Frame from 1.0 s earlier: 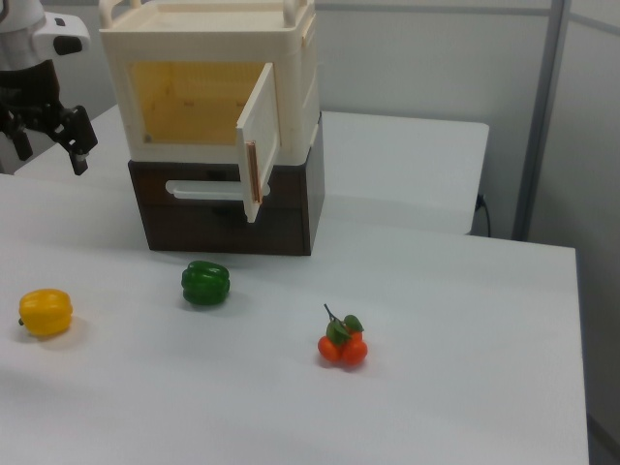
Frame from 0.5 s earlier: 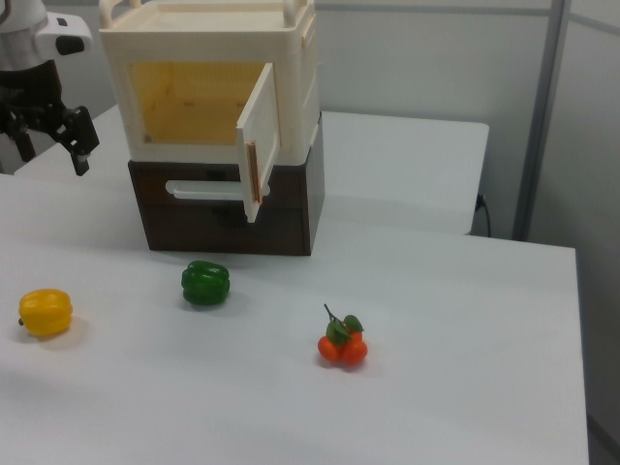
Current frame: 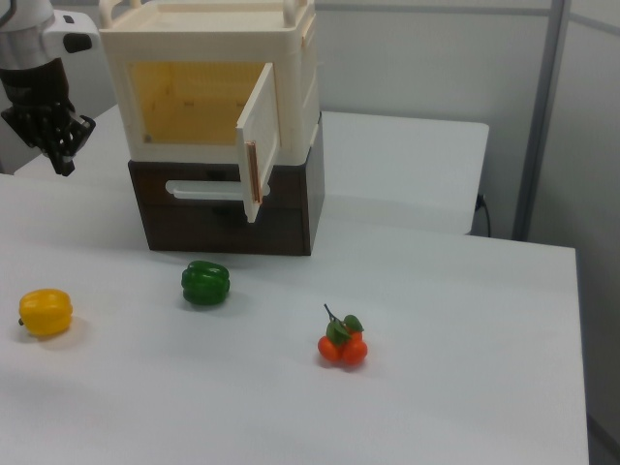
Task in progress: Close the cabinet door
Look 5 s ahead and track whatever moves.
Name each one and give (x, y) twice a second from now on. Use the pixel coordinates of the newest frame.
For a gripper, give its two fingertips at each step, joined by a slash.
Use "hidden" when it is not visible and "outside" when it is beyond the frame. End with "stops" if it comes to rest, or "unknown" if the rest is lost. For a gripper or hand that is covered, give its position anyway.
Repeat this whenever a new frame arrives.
cream cabinet door with copper handle: (259, 139) (259, 139) (259, 139) (257, 138) (246, 138) (236, 137) (219, 131) (207, 123) (201, 114) (202, 111) (204, 107)
gripper: (73, 174)/(66, 172) (106, 203)/(106, 203) (211, 200)/(211, 199) (290, 156)/(290, 155) (283, 157)/(283, 157) (255, 156)/(254, 156) (212, 145)/(212, 144) (194, 130)/(193, 130) (196, 121)/(195, 121) (196, 105)/(196, 104) (204, 97)/(204, 97)

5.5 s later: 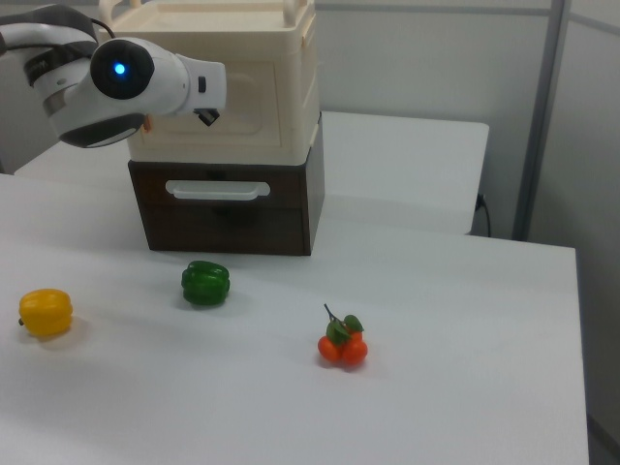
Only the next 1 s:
gripper: (203, 98)/(203, 98) (178, 152)/(171, 148) (132, 200)/(96, 184)

